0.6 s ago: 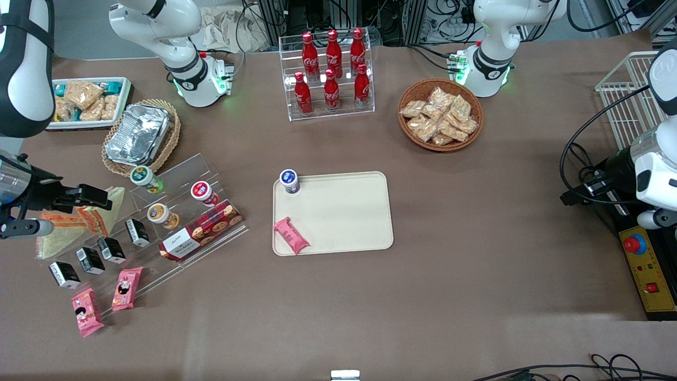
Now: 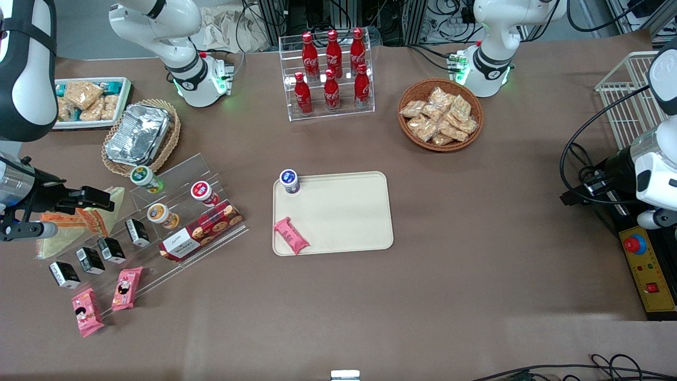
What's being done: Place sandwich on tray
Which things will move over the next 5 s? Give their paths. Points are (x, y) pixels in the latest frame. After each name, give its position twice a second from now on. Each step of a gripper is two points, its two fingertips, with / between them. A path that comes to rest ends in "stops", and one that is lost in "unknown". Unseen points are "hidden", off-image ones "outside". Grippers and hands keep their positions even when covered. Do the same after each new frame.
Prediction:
wrapped triangular sandwich: (58, 233) (58, 233) (58, 233) (58, 233) (58, 233) (58, 232) (52, 233) (35, 236) (41, 242) (64, 252) (161, 251)
gripper: (77, 210)/(112, 207) (34, 204)/(69, 207) (18, 196)/(44, 213) (24, 204)/(44, 225) (38, 207)/(55, 229) (46, 212)/(57, 225) (50, 218)/(53, 221) (16, 222)/(20, 223) (26, 217)/(31, 218) (48, 229)/(53, 227) (153, 238)/(158, 234)

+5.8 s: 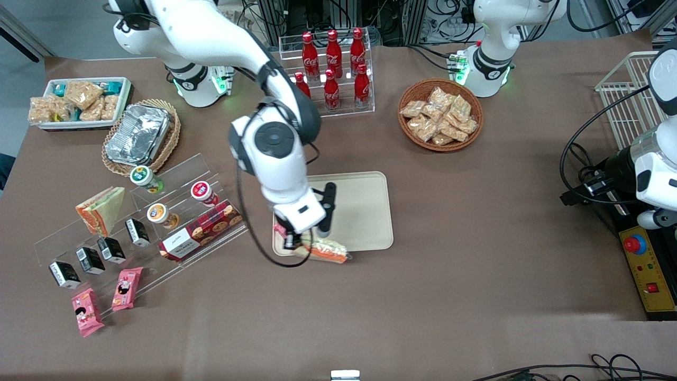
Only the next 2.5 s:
wrapped triangular sandwich: (322, 249) (333, 238) (340, 231) stops
gripper: (298, 244)/(299, 240) (315, 237)/(315, 233) (324, 231)/(323, 227) (325, 233)/(326, 218) (300, 243)/(309, 216) (214, 249)/(238, 220)

